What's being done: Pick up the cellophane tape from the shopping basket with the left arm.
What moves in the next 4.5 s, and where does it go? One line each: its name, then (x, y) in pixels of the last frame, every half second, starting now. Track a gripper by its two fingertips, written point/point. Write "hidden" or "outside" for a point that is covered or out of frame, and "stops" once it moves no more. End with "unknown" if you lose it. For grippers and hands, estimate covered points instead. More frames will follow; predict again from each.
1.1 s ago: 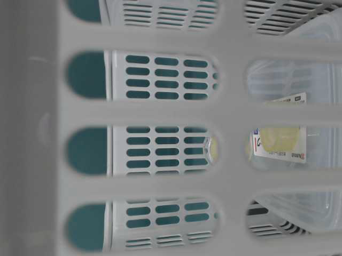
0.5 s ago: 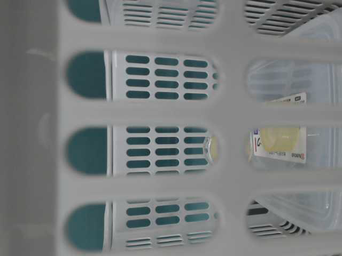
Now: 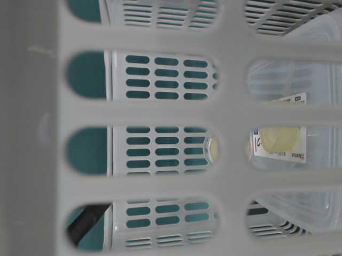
yellowish cellophane tape roll: (279, 128) (279, 128) (279, 128) (281, 128) (205, 135) (78, 144) (50, 147) stops
black robot gripper: (120, 191)/(115, 186) (179, 148)/(172, 139) (259, 130)/(245, 119) (302, 131)/(286, 121) (224, 138)/(213, 129) (85, 148)/(79, 138) (54, 149)/(50, 140) stops

